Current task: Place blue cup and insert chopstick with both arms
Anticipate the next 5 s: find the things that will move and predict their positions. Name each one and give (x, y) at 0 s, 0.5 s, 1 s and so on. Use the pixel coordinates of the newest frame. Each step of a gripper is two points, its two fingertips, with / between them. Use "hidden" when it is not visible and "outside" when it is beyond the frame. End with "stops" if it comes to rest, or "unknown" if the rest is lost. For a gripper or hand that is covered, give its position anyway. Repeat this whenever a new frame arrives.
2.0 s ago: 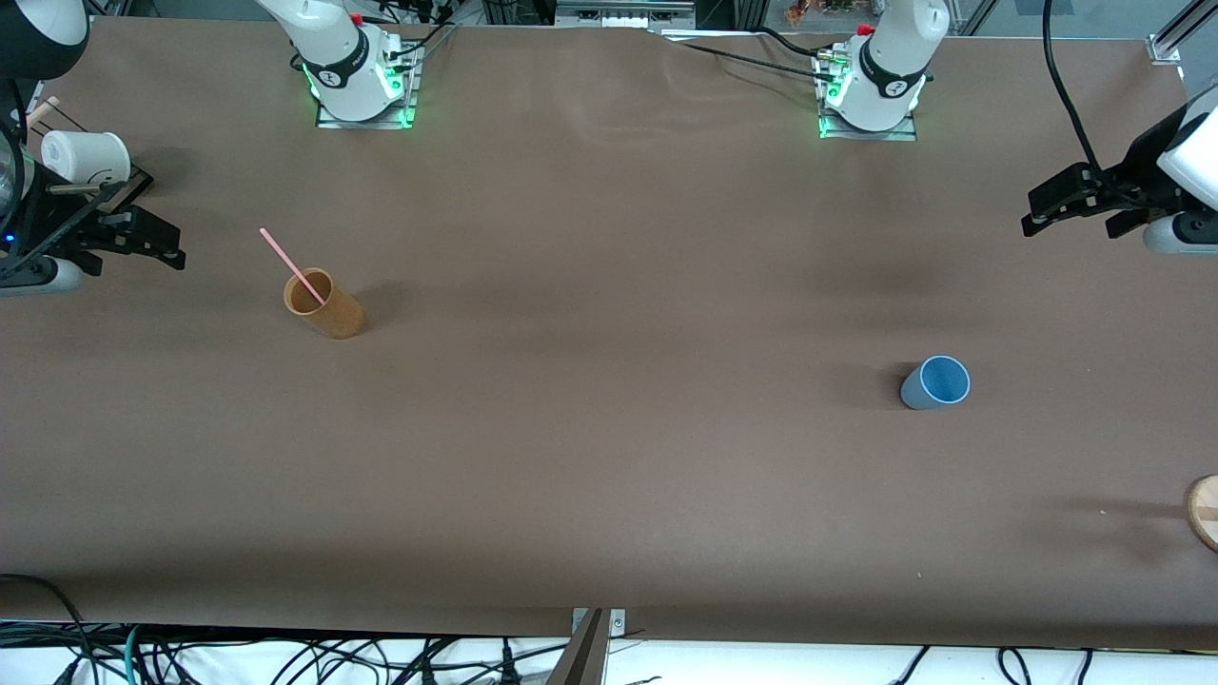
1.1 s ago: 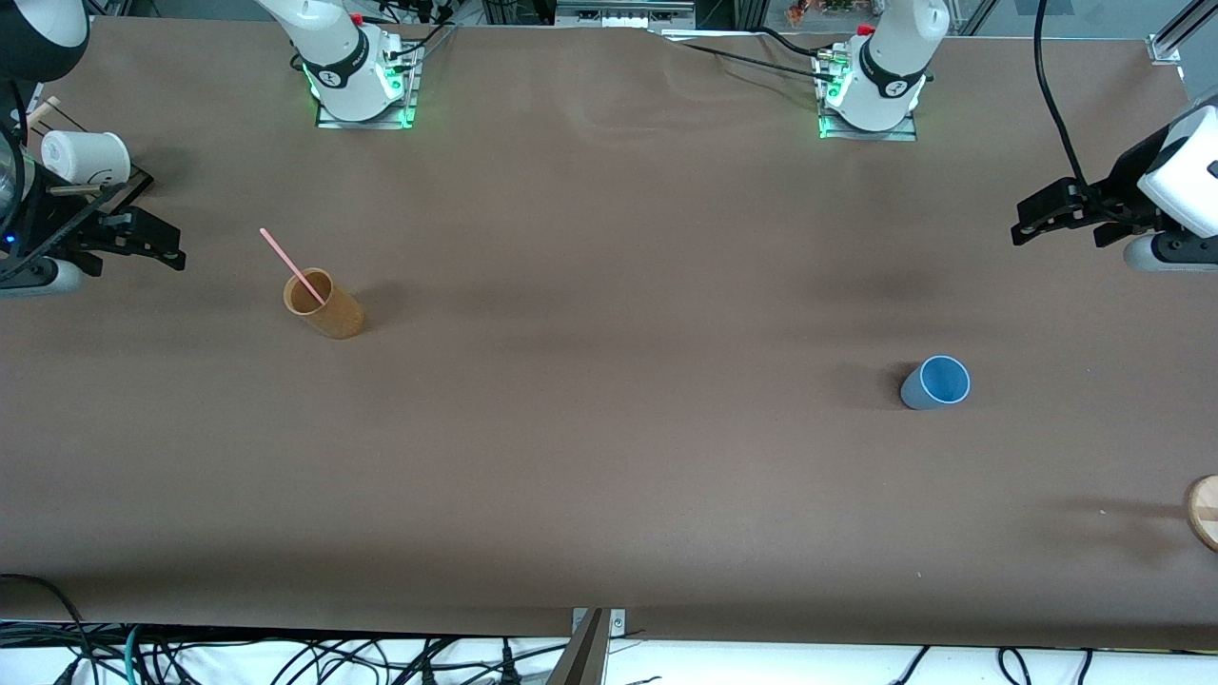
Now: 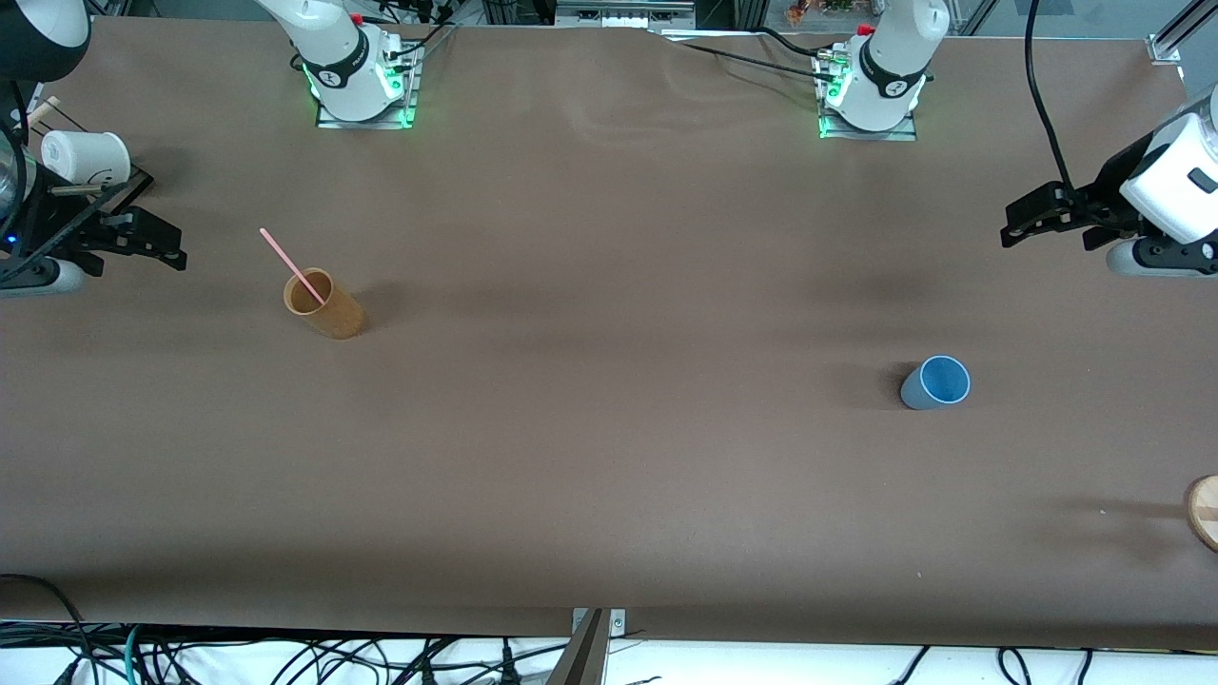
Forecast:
blue cup: (934, 382) (934, 382) (934, 382) (934, 382) (934, 382) (934, 382) (934, 383) (929, 392) (820, 378) (666, 333) hidden
robot's left gripper: (1006, 239)/(1081, 242) (969, 284)/(1037, 285) (966, 344)/(1033, 346) (982, 375)/(1043, 382) (954, 377)/(1007, 381) (944, 379)/(990, 383) (959, 382)/(968, 383) (959, 392)/(962, 393) (851, 379)/(854, 380) (683, 319)/(686, 320) (588, 298)/(591, 298)

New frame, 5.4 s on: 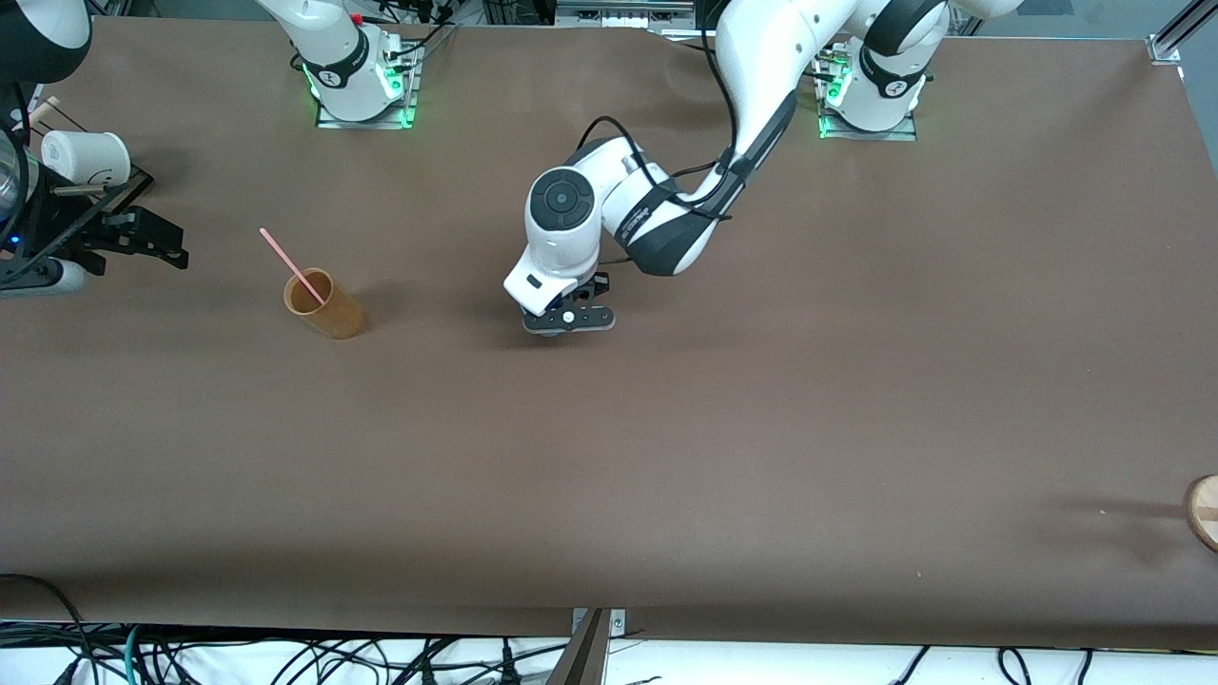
pink chopstick: (301, 278) (301, 278) (301, 278) (301, 278) (301, 278) (303, 273) (311, 259) (361, 245) (482, 247) (523, 260) (533, 281)
robot's left gripper: (564, 299)/(567, 299) (561, 307)/(567, 307) (552, 320)/(592, 315) (661, 360)/(726, 358) (859, 377)/(927, 383) (1020, 339)/(1091, 339) (1027, 248)/(1098, 248) (999, 233)/(1072, 236) stops
robot's right gripper: (106, 267)/(182, 261) (117, 256)/(191, 250) (202, 269)/(263, 256) (258, 269)/(311, 250) (274, 265)/(302, 253) (283, 263)/(288, 261) (252, 239)/(258, 237) (338, 207)/(343, 206) (479, 227)/(484, 227) (520, 233)/(525, 234) (524, 259)/(530, 260)

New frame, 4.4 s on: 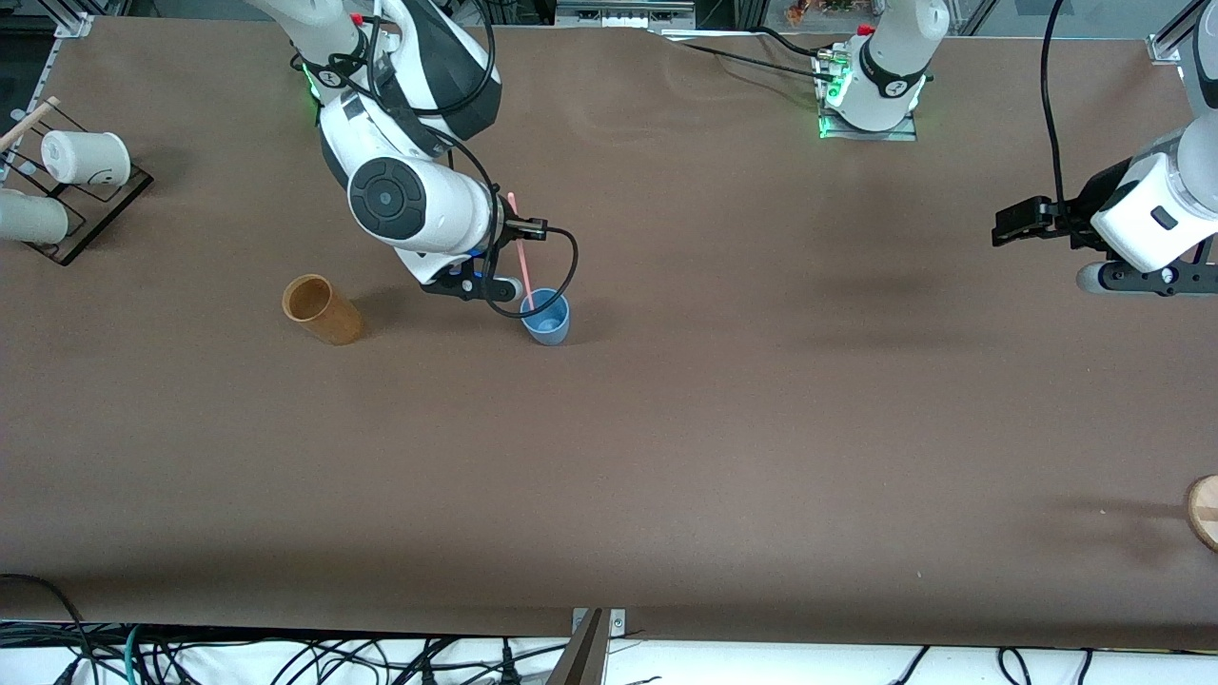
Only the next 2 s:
pink chopstick: (521, 255) (531, 277) (535, 291) stops
robot's right gripper: (517, 231)/(522, 232) (526, 256)/(531, 256) (491, 278)/(531, 284) (328, 302)/(391, 310) (138, 289)/(208, 294)

